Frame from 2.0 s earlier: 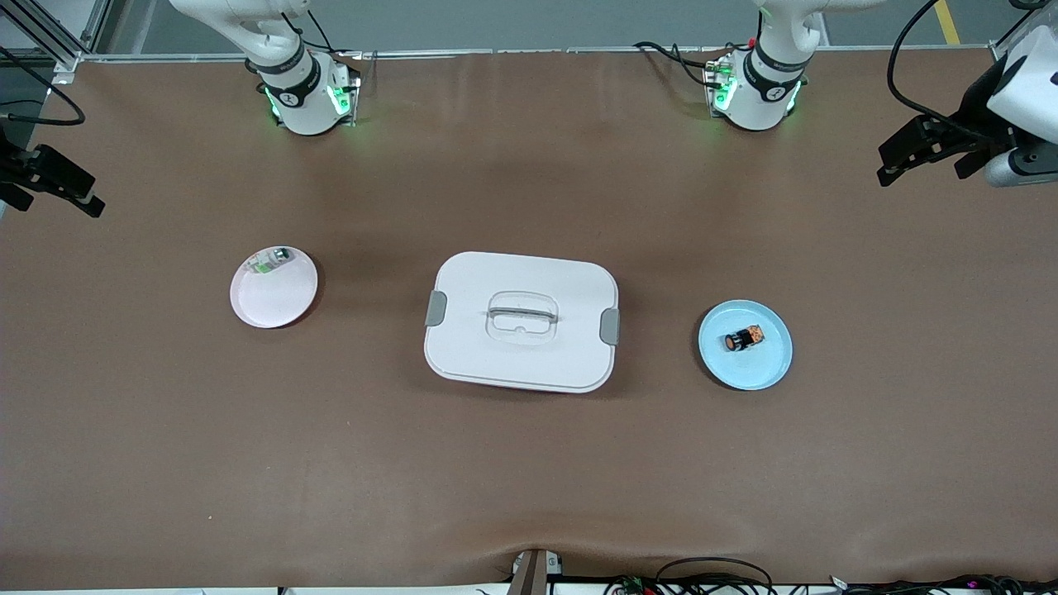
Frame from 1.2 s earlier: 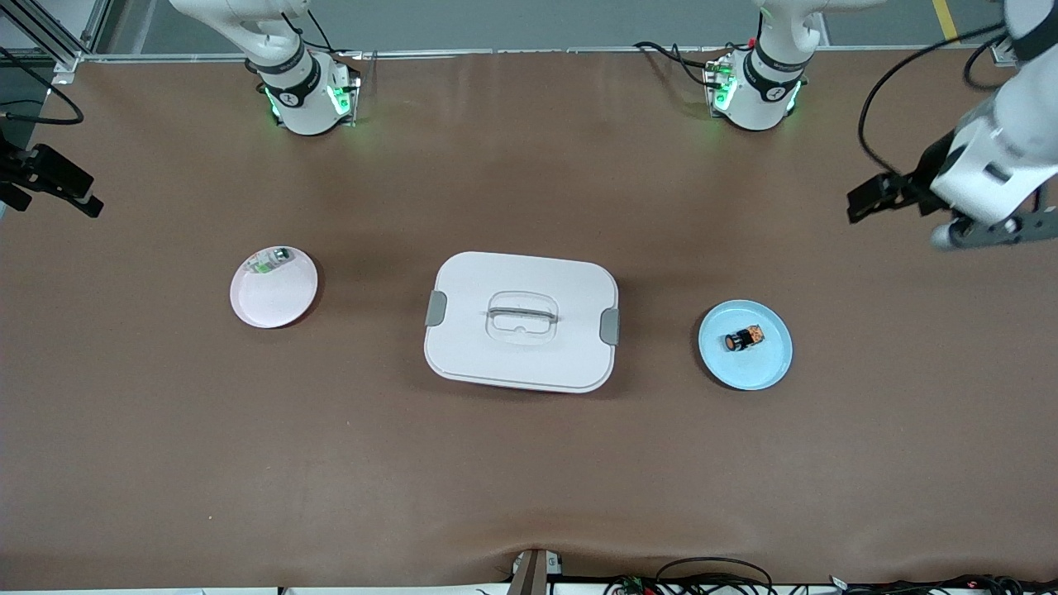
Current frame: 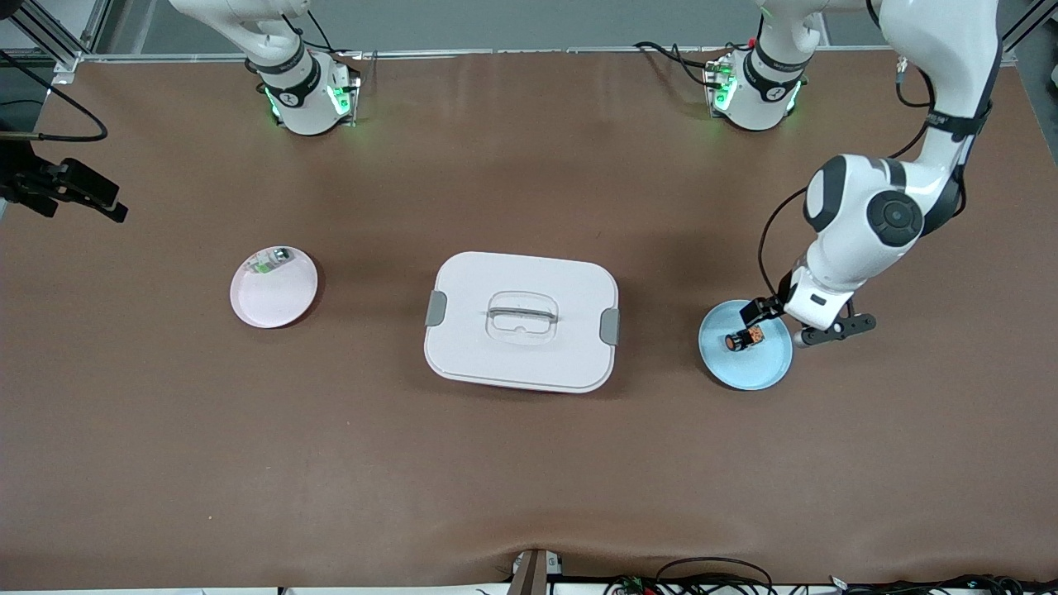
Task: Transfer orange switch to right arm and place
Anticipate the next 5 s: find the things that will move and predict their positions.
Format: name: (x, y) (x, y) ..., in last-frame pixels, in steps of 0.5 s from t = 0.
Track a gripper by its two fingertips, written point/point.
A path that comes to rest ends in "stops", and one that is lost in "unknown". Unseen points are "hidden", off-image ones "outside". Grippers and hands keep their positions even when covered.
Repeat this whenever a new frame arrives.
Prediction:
orange and black switch: (744, 339) (744, 339) (744, 339) (743, 335) (743, 331) (707, 308) (644, 269) (588, 238) (547, 224) (506, 210) (489, 202)
robot's left gripper: (749, 324)/(792, 313) (734, 340)/(773, 329) (726, 345)/(764, 335) (725, 345)/(754, 338) (733, 349)/(765, 342) (713, 322)/(752, 316) (645, 290)/(682, 280) (560, 245)/(593, 229) (515, 235)/(542, 209) (487, 233)/(508, 199) (472, 228)/(491, 192)
robot's right gripper: (57, 211)/(122, 216) (60, 213)/(125, 218) (62, 214)/(126, 219) (64, 215)/(128, 220) (82, 217)/(147, 219) (144, 203)/(204, 205) (251, 202)/(297, 201) (338, 191)/(378, 189) (407, 187)/(438, 186) (444, 185)/(474, 188) (458, 188)/(489, 197)

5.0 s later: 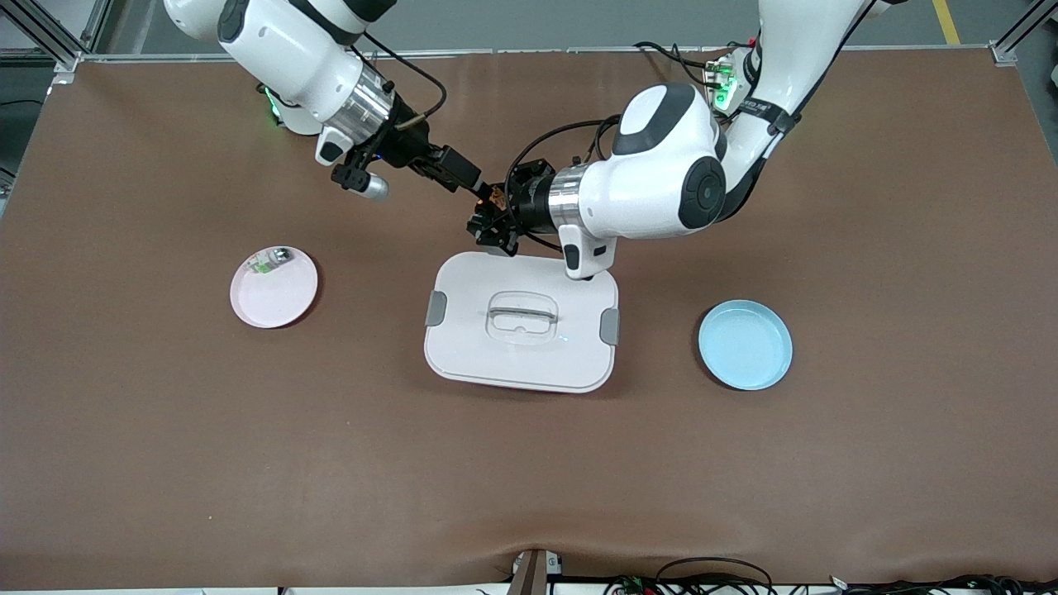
orange and black switch: (489, 202) (486, 199) (484, 198) (484, 198) (484, 198) (478, 192) (394, 206) (295, 238) (225, 271) (224, 280) (235, 282)
robot's left gripper: (472, 228)/(490, 192) (467, 223)/(486, 187) (466, 223)/(485, 187) (464, 222)/(484, 186) (466, 230)/(489, 185) (509, 270)/(530, 218) (592, 307)/(625, 268) (720, 336)/(766, 303) (831, 315)/(894, 297) (904, 237)/(980, 231) (903, 201)/(978, 196)
robot's right gripper: (458, 188)/(489, 197) (463, 191)/(497, 203) (458, 199)/(495, 209) (479, 204)/(493, 208) (480, 206)/(494, 210) (472, 196)/(487, 200) (388, 196)/(408, 194) (279, 232)/(298, 222) (206, 277)/(220, 262) (213, 289)/(223, 273) (220, 291)/(229, 275)

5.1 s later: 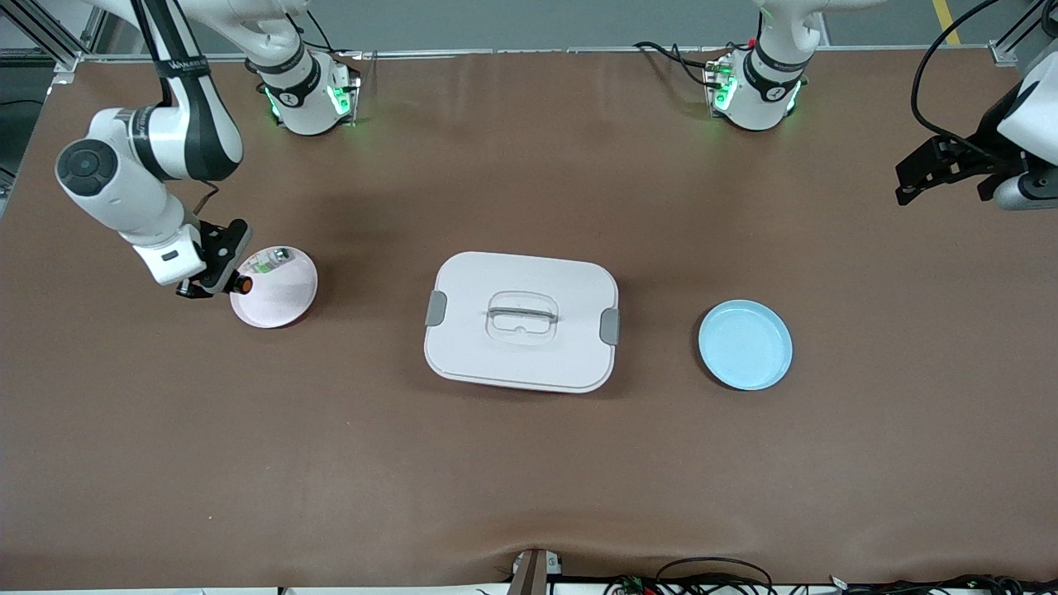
orange and black switch: (236, 283) (250, 288) (263, 294) (271, 297) stops
robot's left gripper: (902, 199)/(977, 195) (894, 198)/(969, 194) (888, 198)/(961, 195) stops
robot's right gripper: (223, 290)/(231, 275) (239, 297)/(246, 283) (254, 303)/(261, 289) (262, 304)/(268, 291) (266, 305)/(272, 292) (261, 314)/(273, 288) (236, 320)/(261, 283) (205, 303)/(251, 283) (198, 293)/(245, 292) (158, 278)/(210, 281) (88, 277)/(151, 282)

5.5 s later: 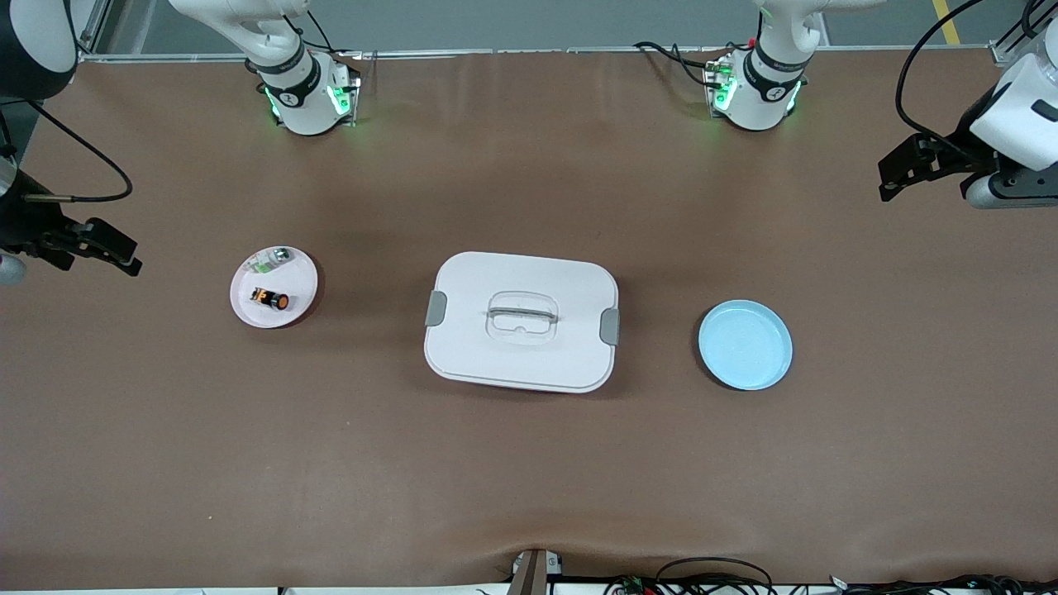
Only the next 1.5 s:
robot's right gripper: (73, 265)/(136, 271) (66, 263)/(130, 266) (64, 263)/(128, 266) (54, 255)/(119, 259)

